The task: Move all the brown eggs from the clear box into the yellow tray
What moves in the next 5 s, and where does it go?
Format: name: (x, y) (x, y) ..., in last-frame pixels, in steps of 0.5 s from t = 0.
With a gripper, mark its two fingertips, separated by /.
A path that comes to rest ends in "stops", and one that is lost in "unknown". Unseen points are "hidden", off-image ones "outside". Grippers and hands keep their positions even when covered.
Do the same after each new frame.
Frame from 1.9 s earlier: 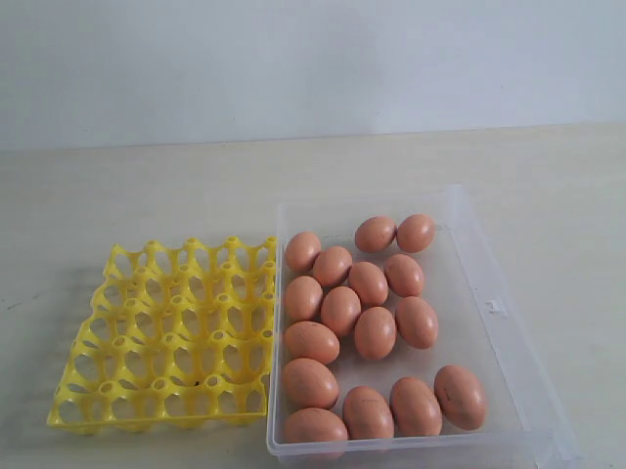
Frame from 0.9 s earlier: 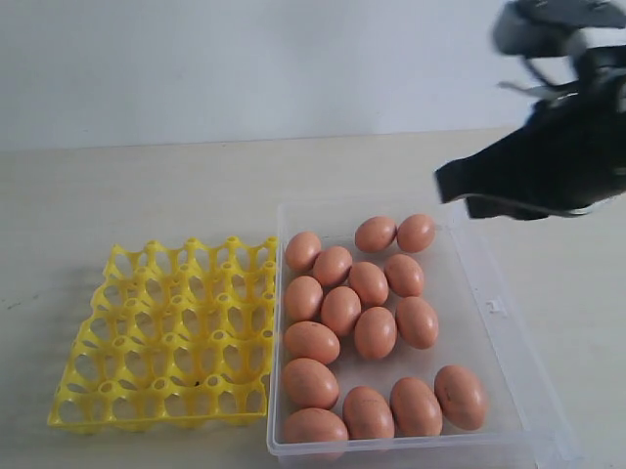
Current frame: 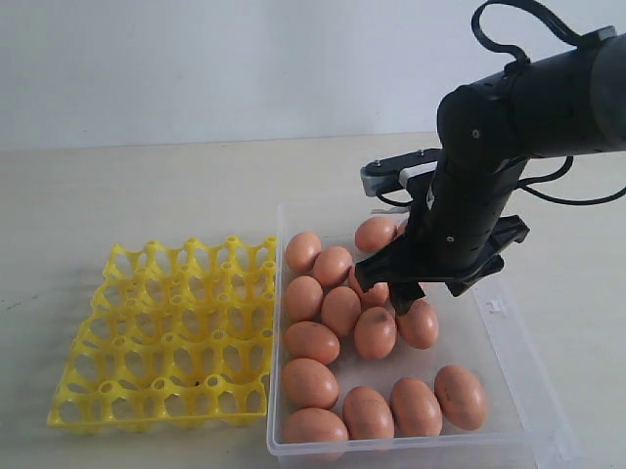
brown egg: (417, 321) (423, 323) hidden (91, 209) (99, 214) (109, 231) (116, 242) (128, 256) stops
robot's right gripper: (395, 305)/(448, 288) (395, 322)/(436, 309) (248, 148)/(287, 125) (76, 208)/(117, 186) (79, 222)/(116, 203) (91, 236)/(127, 219) (89, 245)/(131, 221) (227, 161)/(230, 159) (434, 307)/(449, 300) (433, 378)/(491, 362) (435, 403)/(484, 389)

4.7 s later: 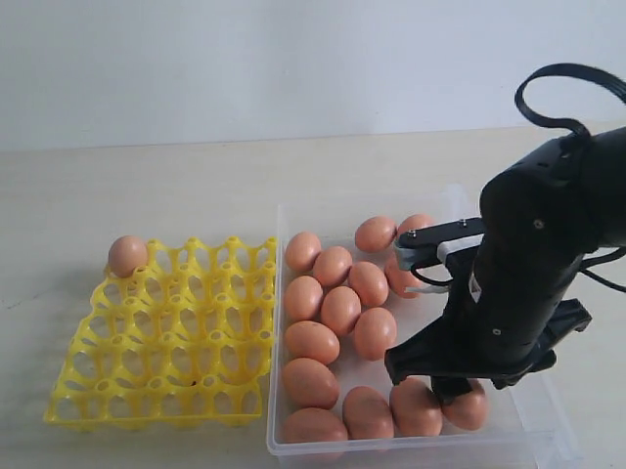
brown egg: (462, 398) (465, 385) (286, 260) (169, 203) (160, 239) (168, 254) stops
brown egg: (416, 408) (415, 410) (415, 409) (416, 408) (416, 408) (416, 408) (416, 408) (423, 408) (389, 341) (286, 205) (200, 219)
robot's right gripper: (436, 395)/(492, 379) (432, 393)/(480, 379) (225, 158)/(267, 135) (131, 217)/(165, 201) (133, 246)/(175, 222) (343, 170)/(344, 170) (410, 364)/(457, 346) (390, 397)/(437, 380) (395, 414)/(439, 393) (243, 203)/(281, 177) (168, 225)/(200, 204)

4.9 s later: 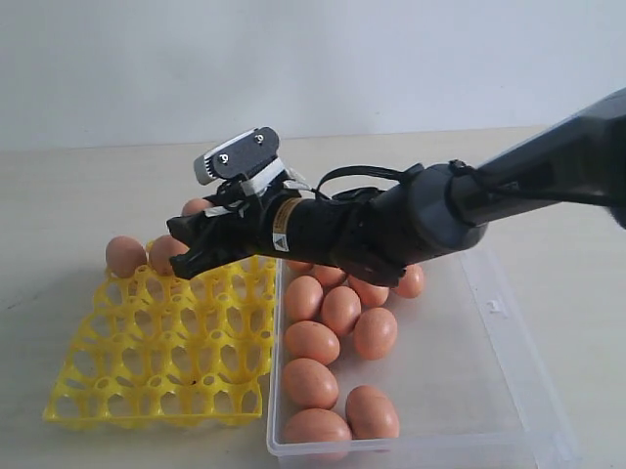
brown egg: (200, 218) (202, 224) (209, 238) (214, 250) stops
brown egg: (375, 333) (375, 333) (375, 333) (375, 333) (380, 332) (391, 327) hidden hidden (256, 212) (253, 232) (251, 246)
brown egg: (404, 276) (404, 276) (404, 276) (404, 276) hidden hidden (418, 275) (413, 275) (408, 275) stops
robot's right gripper: (173, 226)/(206, 205) (177, 231)/(209, 212) (253, 169)/(267, 159) (378, 297)/(398, 287) (356, 324)/(402, 308) (361, 332)/(401, 318) (251, 203)/(288, 184) (223, 214)/(255, 194) (232, 220)/(266, 206) (229, 227)/(275, 209) (317, 153)/(318, 153)

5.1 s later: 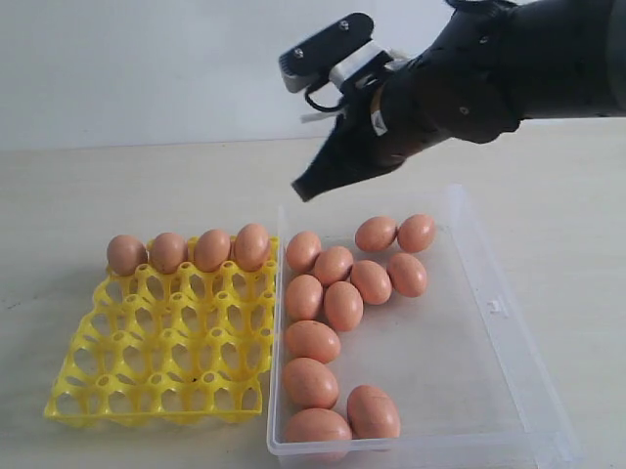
brown egg: (407, 275) (407, 275) (407, 275) (411, 255) (289, 261) (159, 270) (103, 277) (111, 281) stops
robot's right gripper: (342, 160)/(343, 160) (393, 235)/(442, 212) (380, 265)/(425, 249) (383, 266)/(420, 251) (96, 215)/(133, 192) (72, 279)/(107, 254) (73, 270)/(117, 240) (256, 198)/(297, 170) (339, 310)/(384, 285) (301, 323)/(350, 301) (288, 266)/(325, 246)

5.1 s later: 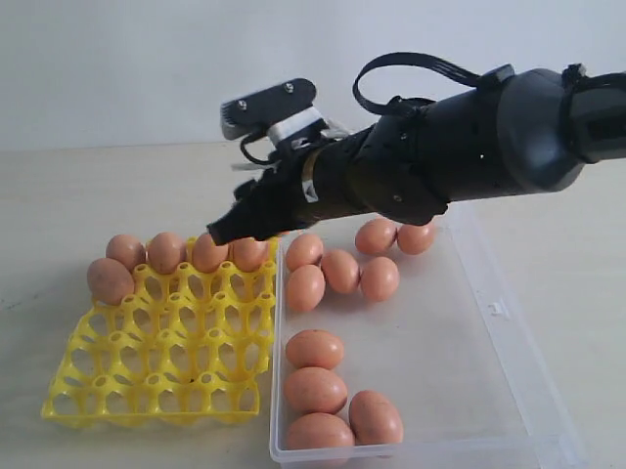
brown egg: hidden (174, 218) (143, 258) (149, 269) (159, 282) stops
brown egg: (379, 278) (376, 278) (376, 278) (376, 278) (376, 278) (376, 278) (375, 273) (370, 249) (275, 204) (209, 222) (189, 234)
robot's right gripper: (240, 218)/(278, 199) (138, 243)/(171, 217) (101, 263)/(133, 239) (105, 261)/(144, 233) (322, 239)/(368, 210) (358, 250)/(407, 236) (350, 267)/(397, 255) (357, 278)/(395, 267) (244, 209)/(281, 190) (182, 235)/(216, 212) (167, 245)/(202, 225)

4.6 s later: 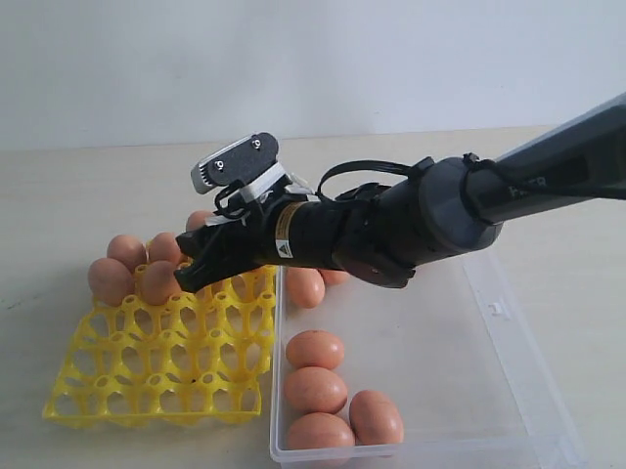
brown egg: (203, 231) (186, 234) (197, 263) (204, 281) stops
brown egg: (335, 263) (335, 263) hidden hidden (335, 263) (335, 263) (335, 263) (348, 257) (315, 239) (231, 223) (232, 249)
robot's right gripper: (181, 242)/(215, 219) (163, 246)/(198, 226) (169, 269)/(203, 247) (236, 206)/(250, 197) (308, 258)/(344, 240) (314, 244)/(353, 234) (312, 248)/(352, 238) (318, 272)/(357, 262) (313, 206)/(352, 193) (205, 229)/(243, 215) (202, 251)/(238, 236)

